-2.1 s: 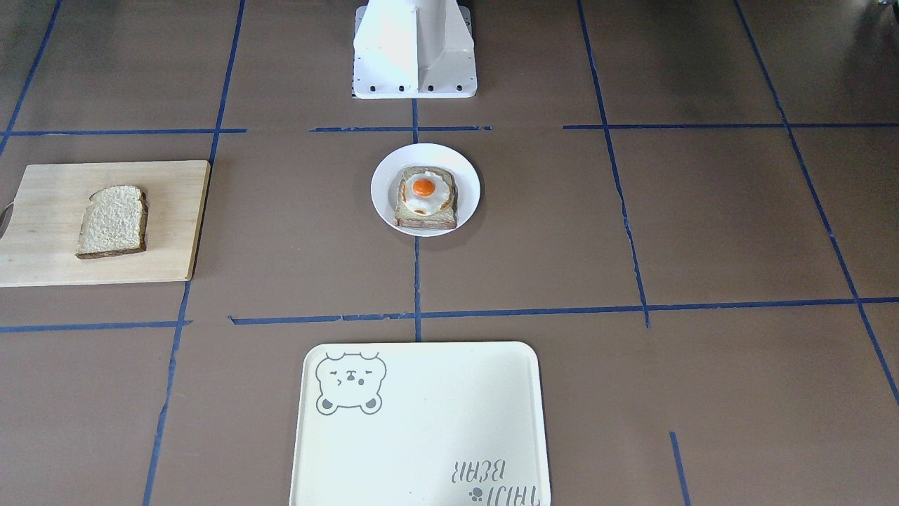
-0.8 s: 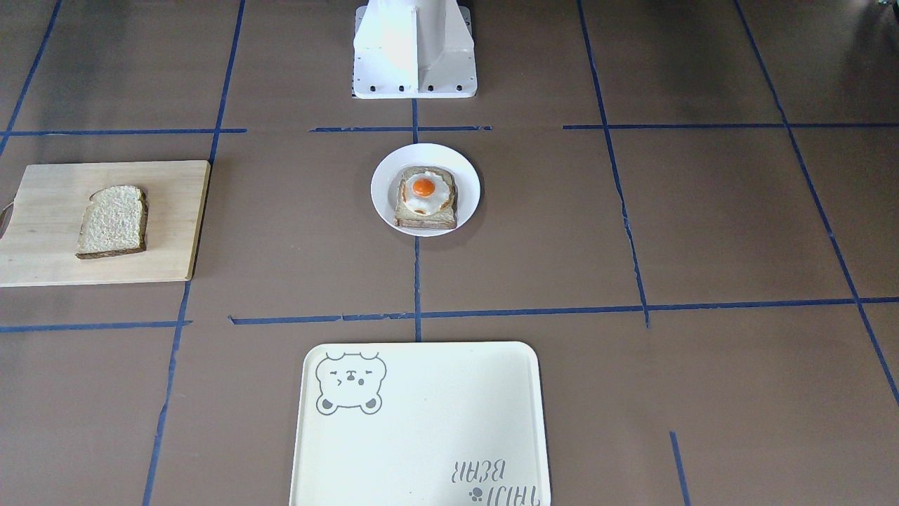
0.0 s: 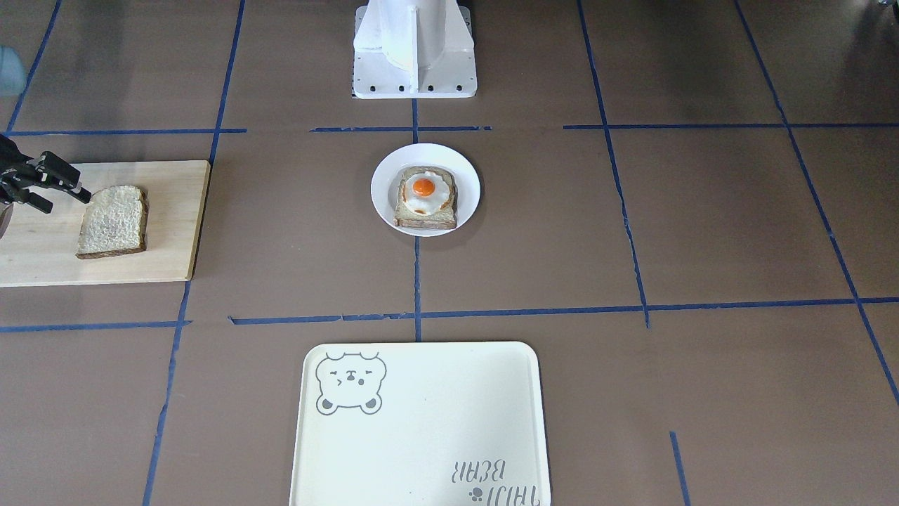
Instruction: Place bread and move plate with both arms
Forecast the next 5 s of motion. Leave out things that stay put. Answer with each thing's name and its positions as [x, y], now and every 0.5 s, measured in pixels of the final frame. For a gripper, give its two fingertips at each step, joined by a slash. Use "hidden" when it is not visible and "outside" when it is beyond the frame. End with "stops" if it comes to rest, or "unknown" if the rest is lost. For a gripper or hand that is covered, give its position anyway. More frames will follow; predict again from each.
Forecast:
plain bread slice: [114, 221] [114, 221] [115, 221] [118, 219] [129, 213] [140, 207] [217, 198] [295, 190] [355, 184] [397, 182] [428, 180]
robot's right gripper: [89, 200]/[53, 211] [105, 198]/[72, 208] [113, 205]/[84, 214] [109, 208]/[94, 213] [101, 210]/[100, 210] [111, 193]/[110, 194] [133, 168]/[132, 168] [230, 163]/[228, 163] [353, 159]/[351, 160] [403, 153]/[402, 153] [404, 152]/[403, 152]

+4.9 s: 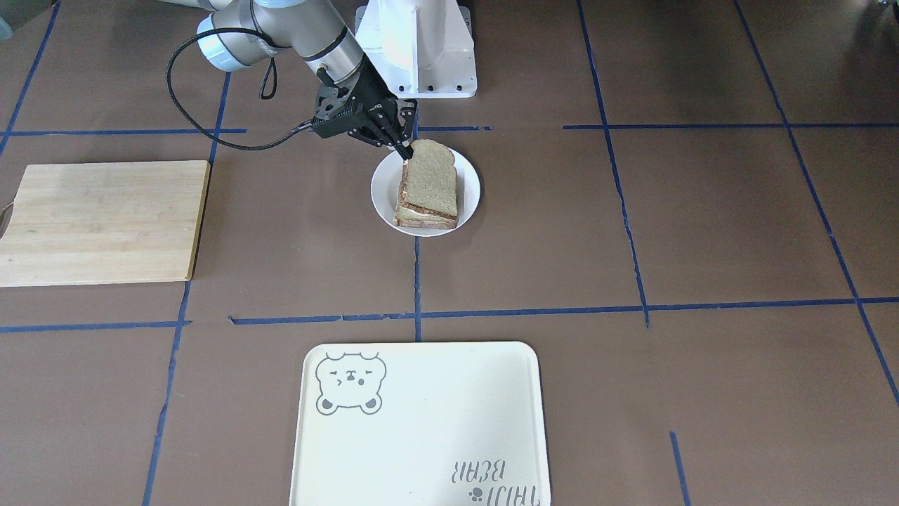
robot's left gripper: outside outside outside outside outside/[854, 165] [764, 183]/[721, 168] [614, 181]/[577, 171] [516, 181]/[487, 173] [498, 195]/[477, 186] [480, 189]/[464, 181] [469, 183]/[459, 177]
robot's right gripper: [406, 151]/[405, 151] [398, 159]/[397, 159] [399, 167]/[382, 169] [339, 187]/[290, 189] [182, 210]/[122, 220] outside outside outside stops

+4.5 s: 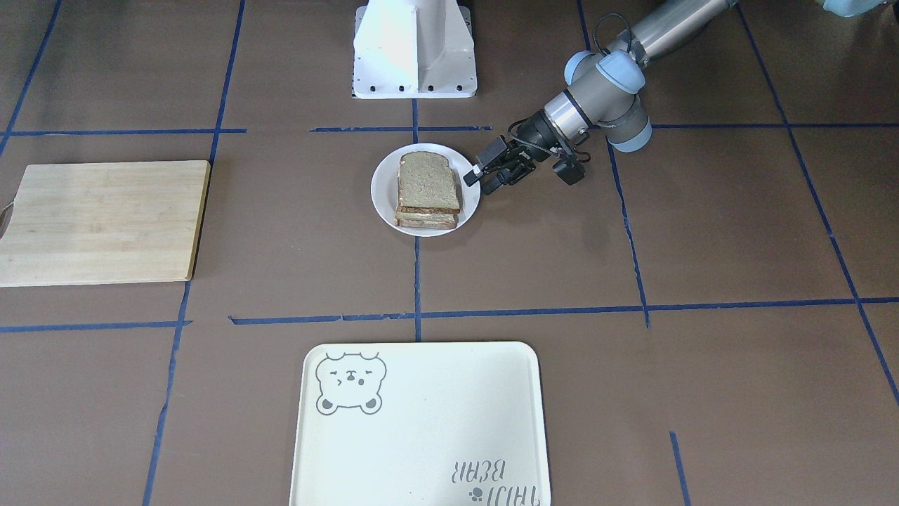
plain bread slice: [427, 183] [425, 182] [424, 182] [422, 220] [421, 299] [422, 364] [430, 388] [438, 413] [442, 426] stops
round white plate: [426, 190] [424, 188] [422, 185] [420, 224] [416, 304] [415, 370] [423, 394] [430, 418] [434, 430] stops
bread slice with fried egg: [426, 198] [424, 197] [423, 195] [422, 235] [420, 317] [420, 385] [427, 409] [435, 434] [438, 447] stops
robot's left gripper: [481, 190]/[465, 181] [470, 183]/[459, 177] [461, 179]/[461, 178] [457, 173]/[457, 172] [445, 245]/[445, 245] [462, 355]/[461, 356] [466, 389]/[461, 391] [508, 384]/[482, 396] [605, 342]/[563, 350] [767, 281]/[708, 271] outside/[881, 192]

